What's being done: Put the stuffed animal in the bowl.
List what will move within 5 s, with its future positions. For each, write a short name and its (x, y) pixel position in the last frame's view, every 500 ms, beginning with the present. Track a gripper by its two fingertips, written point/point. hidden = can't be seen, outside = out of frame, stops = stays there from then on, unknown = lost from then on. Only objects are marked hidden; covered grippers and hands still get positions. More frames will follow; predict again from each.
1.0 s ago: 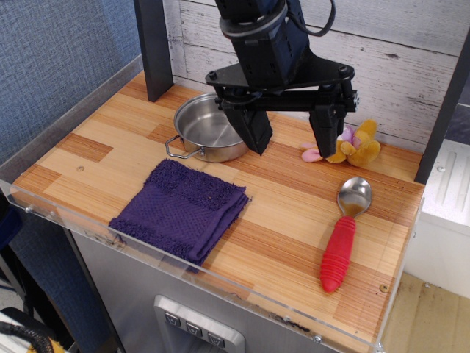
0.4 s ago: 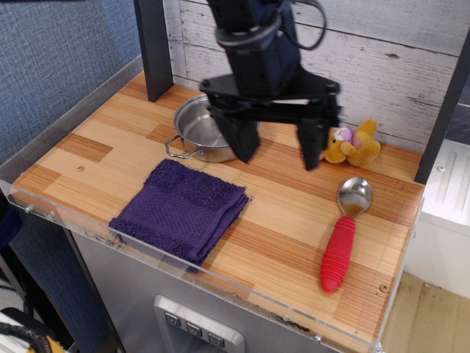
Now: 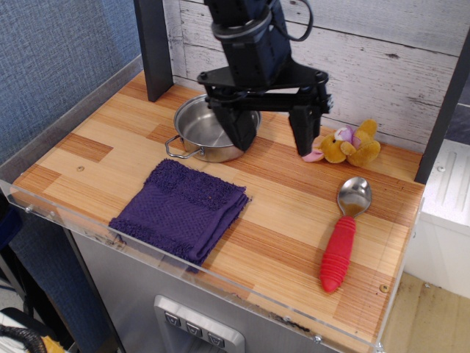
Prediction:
yellow stuffed bunny: (347, 146) (347, 146) (347, 146) (351, 150) (352, 154) (348, 156) (338, 136) (313, 92) (249, 74) (210, 87) (211, 108)
black robot gripper: (244, 151)/(304, 155) (277, 140)/(335, 143) (295, 139)/(349, 140) (311, 150)/(360, 152) (322, 158)/(363, 160) (322, 161)/(355, 163) (310, 141)/(344, 143) (282, 100)/(317, 98) (220, 82)/(253, 79) (182, 96)/(214, 94) (183, 117)/(214, 114)

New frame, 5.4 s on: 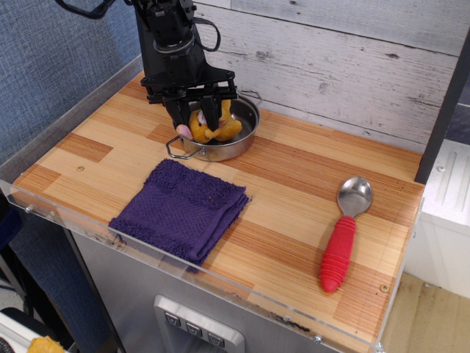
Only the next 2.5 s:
black robot gripper: (184, 133)/(214, 131) (185, 128)/(221, 124) (185, 122)/(228, 117) (186, 89)/(235, 85) (189, 47)/(244, 46) (189, 40)/(244, 38)

